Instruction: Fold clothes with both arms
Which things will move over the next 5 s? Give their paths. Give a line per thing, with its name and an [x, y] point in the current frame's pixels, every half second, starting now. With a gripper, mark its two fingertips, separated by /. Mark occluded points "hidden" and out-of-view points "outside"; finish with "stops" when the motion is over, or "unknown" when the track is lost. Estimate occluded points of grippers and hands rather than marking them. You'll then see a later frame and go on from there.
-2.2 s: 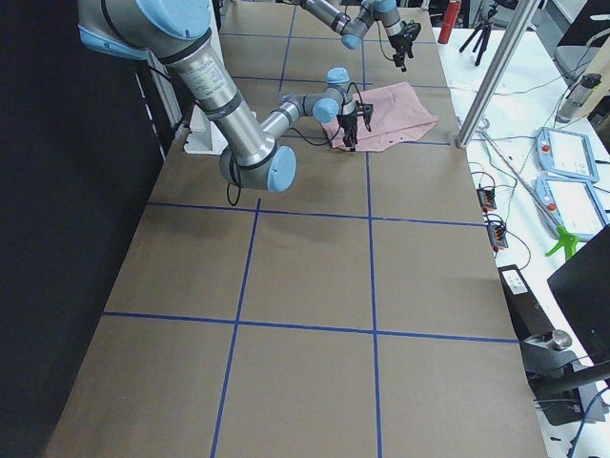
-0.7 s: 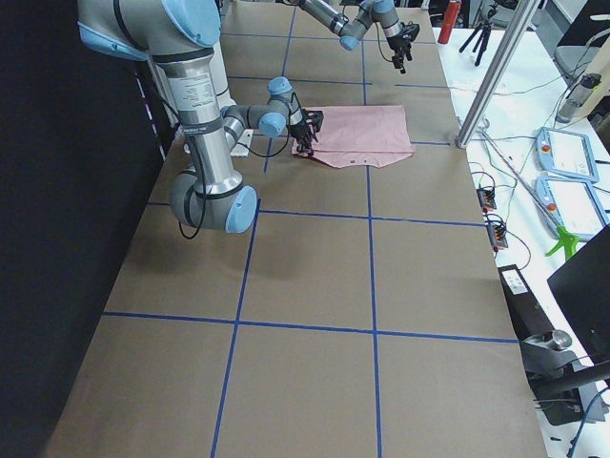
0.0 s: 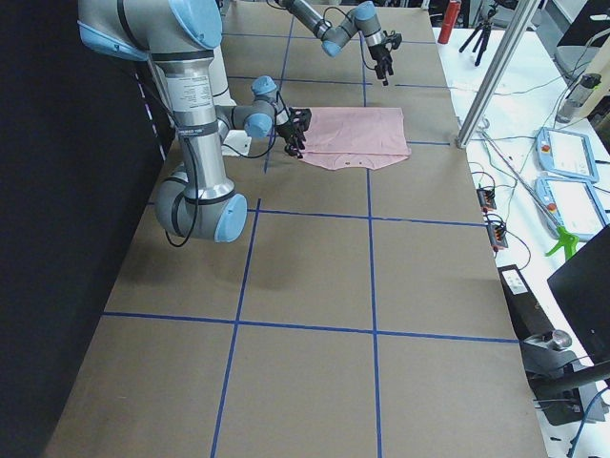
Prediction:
green-handled reacher stick: [532, 194] [532, 194] [532, 194] [543, 189] [565, 180] [587, 170] hidden hidden hidden hidden hidden
robot's left gripper: [391, 78]/[386, 87] [343, 89]/[340, 95] [306, 100]/[307, 105] [296, 109]/[298, 111] stops

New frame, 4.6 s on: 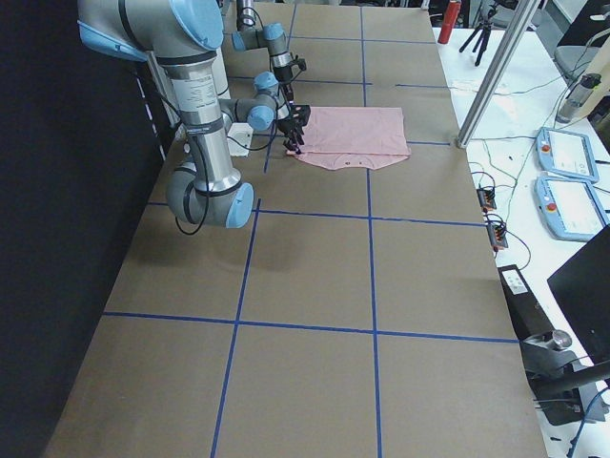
pink shirt: [352, 136] [352, 136] [352, 136] [352, 136] [352, 136] [352, 136] [352, 136] [340, 134] [329, 131] [326, 131] [332, 134]
robot's left gripper: [293, 111]/[293, 111] [293, 111]/[293, 111] [293, 111]/[293, 111] [293, 111]/[293, 111] [293, 111]/[293, 111] [293, 111]/[293, 111] [293, 111]/[293, 111] [292, 107]/[292, 107] [279, 80]/[279, 80] [284, 70]/[284, 70] [319, 76]/[319, 76]
robot's right gripper: [303, 146]/[300, 155] [303, 150]/[300, 157] [302, 150]/[300, 157] [301, 150]/[299, 158] [301, 151]/[298, 158] [301, 152]/[299, 159] [300, 154]/[300, 155] [301, 150]/[301, 150] [291, 124]/[291, 125] [290, 121]/[290, 121] [320, 123]/[320, 123]

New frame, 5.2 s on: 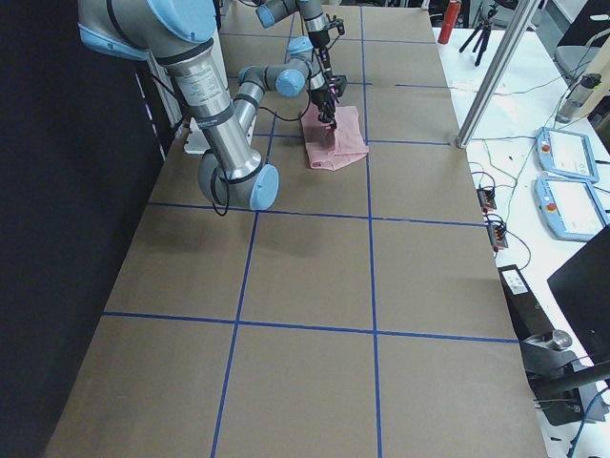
robot's left gripper: [328, 77]/[328, 77] [347, 90]/[347, 90] [356, 92]/[356, 95] [363, 75]/[360, 85] [367, 53]/[360, 62] [377, 4]/[366, 16] outside outside outside stops
robot's right gripper: [332, 127]/[332, 127] [352, 137]/[352, 137] [367, 139]/[365, 145] [367, 124]/[363, 139] [372, 129]/[371, 144] [384, 173]/[392, 193] [358, 255]/[365, 284] [324, 296]/[324, 329] [310, 306]/[307, 340] stops

